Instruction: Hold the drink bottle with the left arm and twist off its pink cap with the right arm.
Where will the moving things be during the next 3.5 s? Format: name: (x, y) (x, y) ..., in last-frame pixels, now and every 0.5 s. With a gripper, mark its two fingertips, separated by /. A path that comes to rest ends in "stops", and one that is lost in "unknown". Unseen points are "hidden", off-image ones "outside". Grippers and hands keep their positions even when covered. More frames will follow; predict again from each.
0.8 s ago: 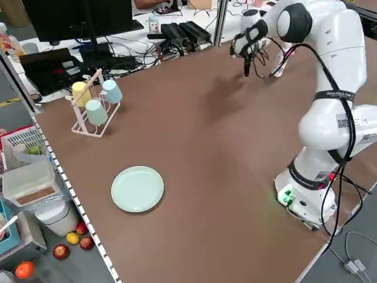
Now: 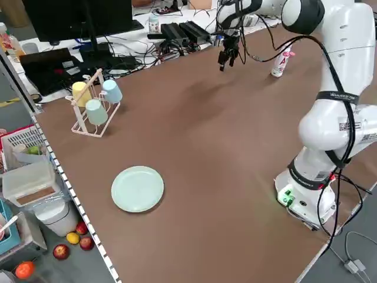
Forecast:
black two-finger gripper: (222, 71)/(232, 65) (217, 64)/(228, 60) (208, 55)/(221, 52) (198, 44)/(212, 42) (192, 31)/(206, 28) (188, 19)/(203, 15) outside outside

